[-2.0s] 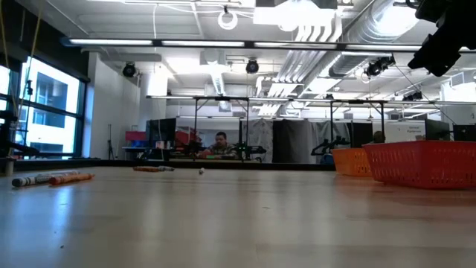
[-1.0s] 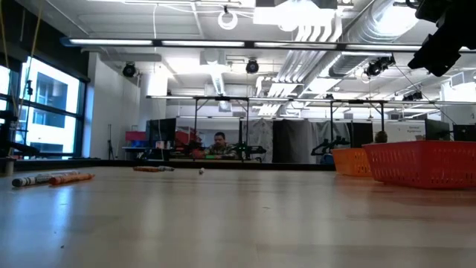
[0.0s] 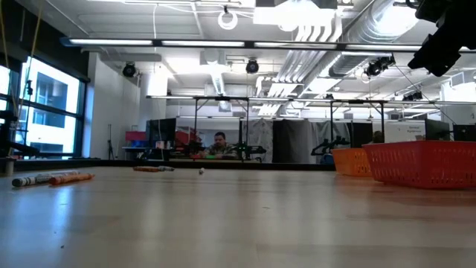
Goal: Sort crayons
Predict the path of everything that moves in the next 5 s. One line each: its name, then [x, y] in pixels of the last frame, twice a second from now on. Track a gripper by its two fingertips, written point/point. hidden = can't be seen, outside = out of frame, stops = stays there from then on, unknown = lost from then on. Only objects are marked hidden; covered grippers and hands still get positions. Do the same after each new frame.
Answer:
robot's left gripper: outside outside [35, 58]/[35, 58] outside outside outside outside outside outside outside outside

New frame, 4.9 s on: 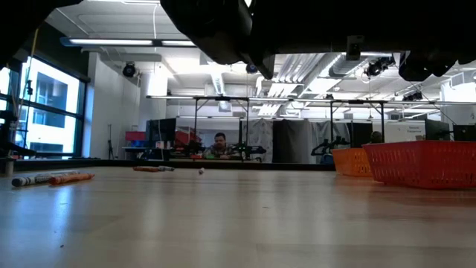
robot's left gripper: outside outside outside outside outside [349, 114]/[361, 113] [148, 126]/[155, 127] [90, 147]/[96, 146] [89, 152]/[95, 152] [74, 172]/[80, 174] [61, 190]/[66, 193]

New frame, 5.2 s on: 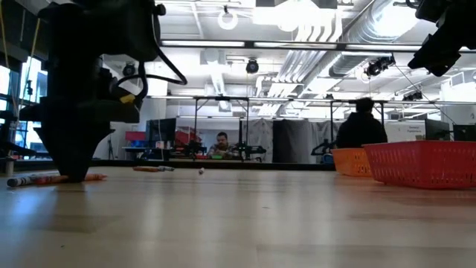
red-orange crayon: [70, 179] [71, 178] [101, 155] [177, 101] [252, 47] [297, 14] stops
robot's left gripper: [62, 192]/[66, 194] [65, 192]/[65, 192] [84, 177]/[85, 177] [134, 153]/[134, 153] [289, 30]/[289, 30] [300, 21]/[300, 21] [299, 25]/[299, 25] [300, 18]/[300, 18] [301, 16]/[301, 16] [302, 12]/[303, 11] [302, 13]/[303, 12]

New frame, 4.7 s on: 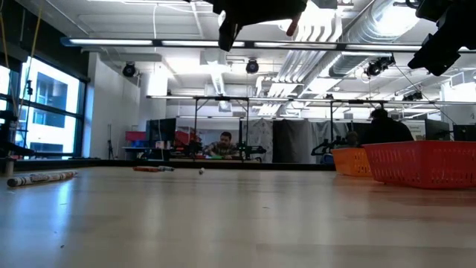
red-orange crayon: [297, 15] [298, 18] [297, 24] [295, 33] [295, 30] [298, 20] [299, 12] [299, 11] [300, 12] [303, 16] [411, 96]
robot's left gripper: [302, 13]/[303, 12] [302, 15]/[303, 13] [300, 25]/[301, 24] [296, 37]/[297, 36] [297, 30]/[298, 29] [299, 21]/[300, 20] [302, 11]/[302, 10] [302, 11]/[303, 10] [302, 12]/[303, 11] [301, 13]/[306, 7] [292, 41]/[301, 31]
robot's right gripper: [416, 61]/[411, 68] [405, 55]/[401, 62] [383, 66]/[383, 71] [366, 61]/[366, 66] [330, 25]/[331, 30] [310, 1]/[310, 7] outside/[303, 2] outside/[287, 3] outside/[283, 0] [286, 2]/[286, 2] [376, 96]/[376, 96]

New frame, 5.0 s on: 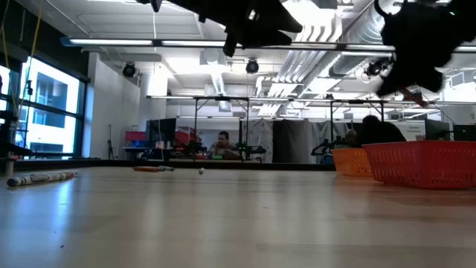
red-orange crayon: [411, 96] [431, 136] hidden hidden hidden hidden hidden hidden hidden hidden hidden
robot's left gripper: [292, 41]/[301, 31] [292, 43]/[300, 32] [292, 43]/[300, 32] [173, 126]/[180, 125] [33, 163]/[40, 167] [34, 164]/[45, 167] [48, 167]/[63, 170] [46, 178]/[57, 181] [48, 175]/[58, 179] [42, 172]/[52, 177] [42, 174]/[52, 178]
robot's right gripper: [376, 96]/[376, 96] [408, 140]/[409, 140] [415, 151]/[416, 151] [387, 76]/[388, 85] [368, 45]/[368, 55] stops

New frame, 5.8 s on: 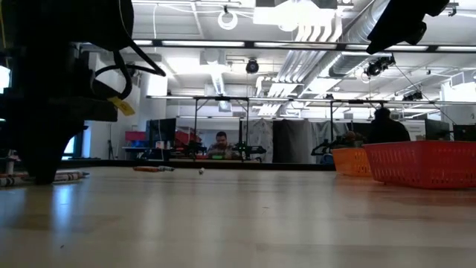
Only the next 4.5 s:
white crayon: [39, 179] [68, 161] [184, 86] [256, 18] [267, 2] hidden hidden hidden hidden hidden
robot's left gripper: [28, 193]/[30, 194] [69, 165]/[69, 165] [196, 85]/[196, 85] [259, 19]/[259, 19] outside outside outside outside outside outside
robot's right gripper: [369, 43]/[368, 53] [379, 39]/[376, 51] [363, 42]/[364, 49] [329, 5]/[329, 14] outside outside outside outside outside outside

